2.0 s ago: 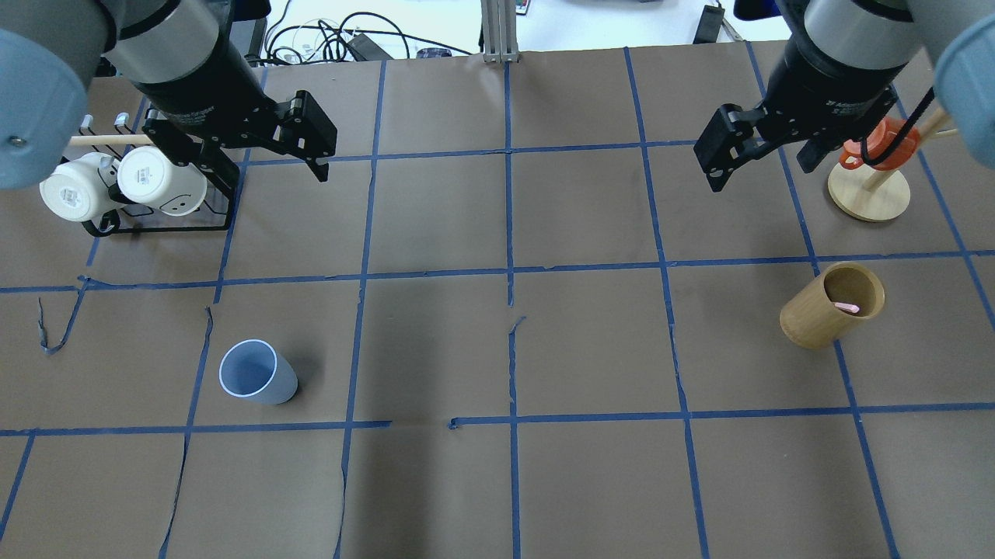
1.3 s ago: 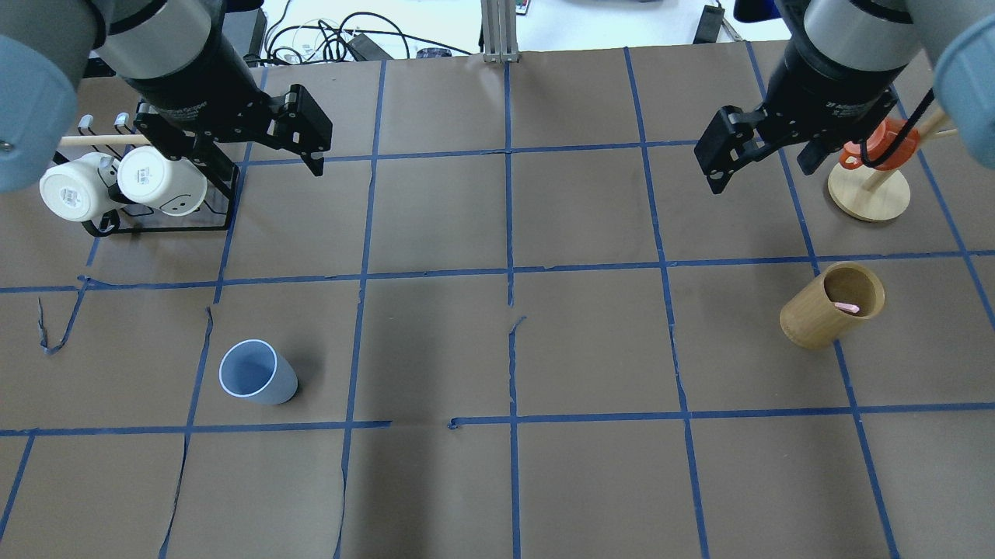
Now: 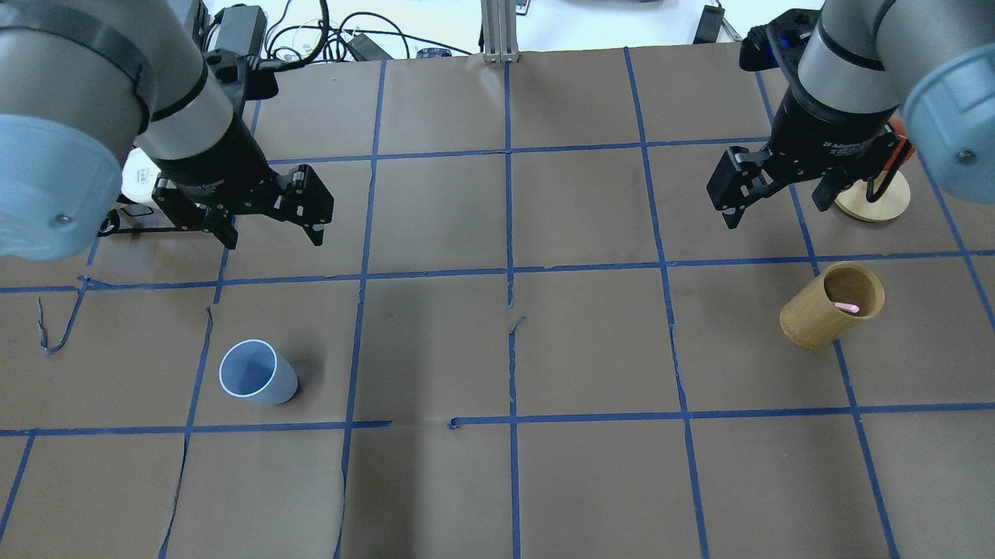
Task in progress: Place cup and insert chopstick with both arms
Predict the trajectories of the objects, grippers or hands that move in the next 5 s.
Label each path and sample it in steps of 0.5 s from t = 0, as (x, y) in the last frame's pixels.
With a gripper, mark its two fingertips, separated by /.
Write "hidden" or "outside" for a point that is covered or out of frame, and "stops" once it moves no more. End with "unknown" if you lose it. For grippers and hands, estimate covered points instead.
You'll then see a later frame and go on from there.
light blue cup: (258, 373) (258, 373) (258, 373) (258, 373) (258, 343) (344, 279) (452, 246) (499, 250) stops
pink chopstick: (833, 307) (833, 307) (833, 307) (833, 307) (833, 307) (834, 307) (839, 304) (852, 269) (833, 250) (808, 230) (672, 209)
robot's left gripper: (237, 241)/(316, 237) (253, 323)/(320, 322) (261, 365)/(323, 367) (273, 372)/(302, 373) (287, 341)/(290, 340) (372, 269)/(375, 268) (480, 236)/(483, 235) (518, 246)/(521, 245) (511, 235)/(540, 232) (450, 204)/(515, 197) (321, 230)/(400, 223)
robot's right gripper: (731, 219)/(814, 204) (737, 226)/(820, 211) (780, 260)/(863, 260) (807, 291)/(888, 300) (805, 302)/(876, 311) (832, 315)/(851, 317) (850, 315)/(859, 316) (887, 277)/(897, 277) (889, 251)/(899, 252) (821, 244)/(831, 246) (668, 215)/(677, 217)

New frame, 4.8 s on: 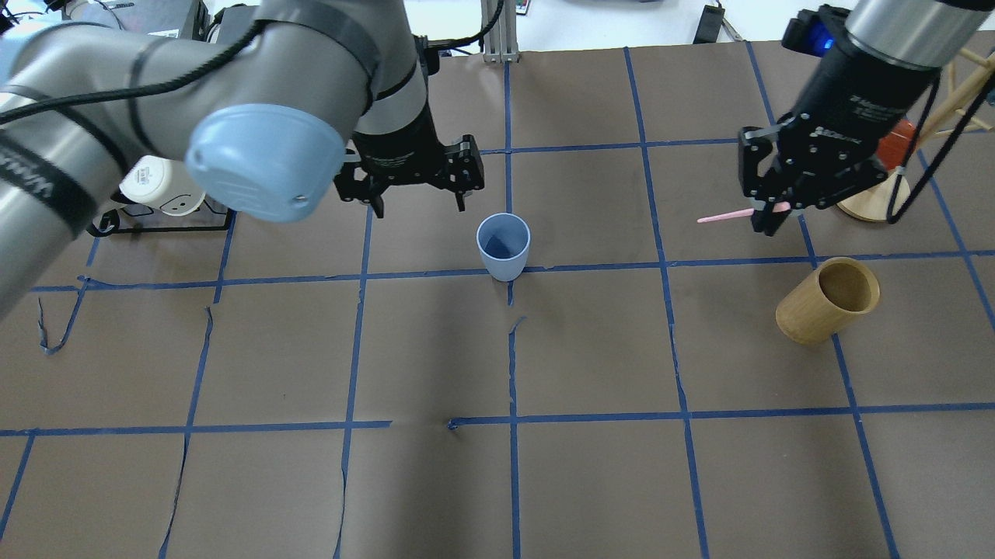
pink chopstick: (743, 213) (594, 205) (519, 231) (509, 245) (501, 259) stops
robot's left gripper: (386, 211)/(459, 204) (260, 227)/(341, 226) (228, 206)/(307, 211) (230, 197)/(309, 202) stops
robot's right gripper: (753, 228)/(762, 230) (582, 214)/(590, 217) (511, 236)/(519, 239) (499, 243)/(507, 246) (497, 248)/(507, 252) (477, 218)/(525, 238) (523, 156)/(594, 170) (619, 143)/(704, 136) (696, 121)/(787, 117) (694, 129)/(781, 122) (695, 137)/(781, 129)

